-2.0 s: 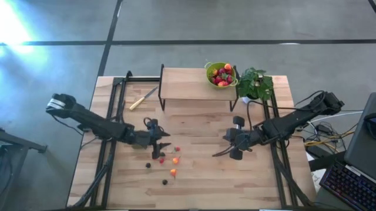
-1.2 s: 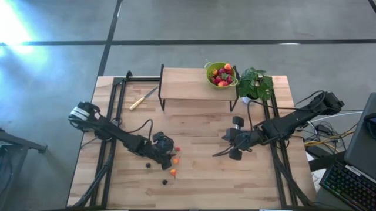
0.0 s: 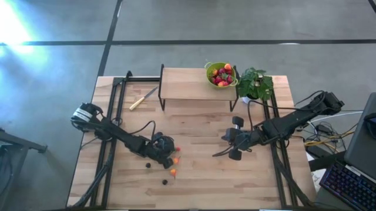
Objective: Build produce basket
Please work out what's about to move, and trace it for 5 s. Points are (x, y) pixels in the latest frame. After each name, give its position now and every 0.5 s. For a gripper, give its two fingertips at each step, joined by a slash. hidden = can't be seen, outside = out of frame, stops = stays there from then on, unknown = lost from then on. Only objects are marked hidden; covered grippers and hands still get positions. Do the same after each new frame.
red strawberry: (177, 149) (184, 151) (200, 144) (212, 145) (211, 144) (210, 145) (210, 145) (211, 145) (211, 145) (211, 145) hidden
robot's left gripper: (175, 151)/(175, 151) (182, 151)/(182, 151) (197, 143)/(197, 143) (210, 143)/(210, 143) (208, 143)/(208, 143) (206, 145)/(206, 145) (206, 142)/(206, 147) (204, 134)/(204, 141) (185, 123)/(185, 130) (170, 122)/(171, 128) (170, 122)/(170, 128)
robot's right gripper: (222, 138)/(222, 138) (222, 138)/(222, 138) (224, 135)/(224, 135) (231, 125)/(231, 124) (232, 124)/(232, 124) (231, 124)/(231, 124) (231, 124)/(231, 124) (229, 129)/(229, 129) (223, 139)/(223, 138) (214, 147)/(214, 141) (209, 152)/(209, 144)

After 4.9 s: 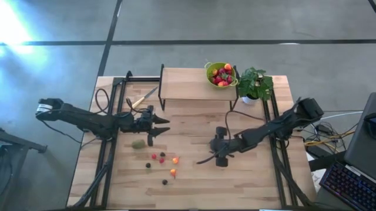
robot's right gripper: (209, 151)/(209, 144) (206, 149)/(207, 142) (205, 148)/(206, 144) (206, 146)/(206, 146) (204, 144)/(204, 144) (208, 120)/(208, 120) (217, 86)/(217, 86) (226, 70)/(226, 70) (224, 67)/(224, 67) (223, 68)/(224, 67) (219, 75)/(222, 71)

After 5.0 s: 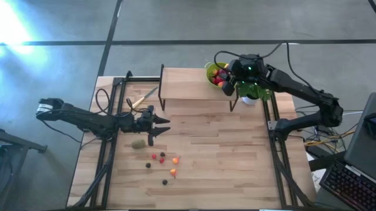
robot's left gripper: (170, 121)/(171, 128) (170, 121)/(171, 128) (170, 126)/(170, 132) (162, 143)/(161, 150) (152, 165)/(152, 172) (146, 172)/(149, 176) (146, 168)/(151, 172) (147, 169)/(148, 169) (147, 170)/(147, 170) (162, 163)/(162, 163) (185, 147)/(185, 148)
robot's right gripper: (219, 75)/(222, 71) (214, 101)/(215, 96) (217, 129)/(217, 125) (221, 135)/(221, 129) (219, 136)/(220, 129) (219, 135)/(219, 129) (219, 135)/(219, 129) (218, 136)/(219, 129) (219, 135)/(219, 130) (219, 134)/(219, 130) (223, 133)/(224, 128)

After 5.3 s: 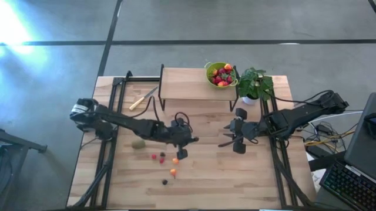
blackberry: (196, 139) (207, 136) (212, 135) (213, 136) (213, 137) (213, 137) (216, 133) (219, 101) (223, 77) (222, 74) hidden
robot's left gripper: (193, 140)/(194, 140) (205, 137)/(205, 137) (210, 136)/(210, 136) (212, 136)/(212, 136) (212, 136)/(212, 136) (212, 136)/(212, 137) (211, 133)/(211, 140) stops
robot's right gripper: (224, 134)/(224, 129) (218, 139)/(219, 131) (214, 143)/(215, 131) (211, 143)/(212, 132) (211, 140)/(211, 135) (211, 140)/(211, 135) (214, 136)/(215, 131) (217, 102)/(218, 98) (222, 80)/(224, 77) (221, 74)/(223, 71) (217, 74)/(219, 71)

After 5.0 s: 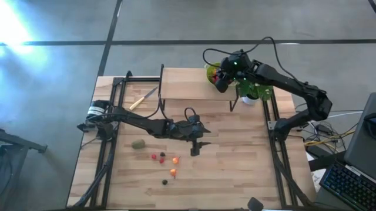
robot's left gripper: (210, 132)/(211, 142) (210, 132)/(210, 142) (210, 132)/(210, 142) (210, 132)/(210, 142) (205, 133)/(205, 143) (186, 146)/(185, 157) (175, 149)/(179, 159) (173, 154)/(178, 162) (174, 155)/(177, 161) (174, 156)/(176, 160) (190, 149)/(192, 153)
robot's right gripper: (217, 74)/(219, 71) (217, 73)/(220, 70) (216, 75)/(221, 68) (215, 76)/(220, 68) (224, 101)/(226, 95) (231, 124)/(231, 122) (231, 124)/(232, 120) (231, 124)/(232, 119) (231, 123)/(232, 118) (231, 122)/(232, 119) (230, 126)/(231, 122)

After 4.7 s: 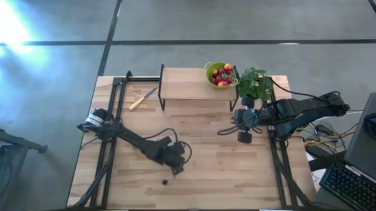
yellow-red cherry: hidden hidden (209, 138) (212, 136) (213, 135) (213, 135) (213, 135) (213, 135) (217, 114) (221, 93) (224, 76)
robot's left gripper: (178, 153)/(180, 158) (199, 143)/(201, 148) (211, 136)/(211, 140) (215, 134)/(215, 139) (216, 133)/(216, 138) (216, 133)/(216, 137) (216, 133)/(216, 137) (216, 133)/(216, 137) (216, 130)/(215, 142) stops
robot's right gripper: (231, 122)/(231, 119) (229, 130)/(229, 126) (224, 135)/(224, 128) (219, 137)/(219, 132) (218, 136)/(217, 133) (218, 136)/(218, 133) (218, 135)/(218, 134) (218, 134)/(218, 134) (222, 119)/(222, 119) (227, 87)/(227, 87) (227, 77)/(227, 76)

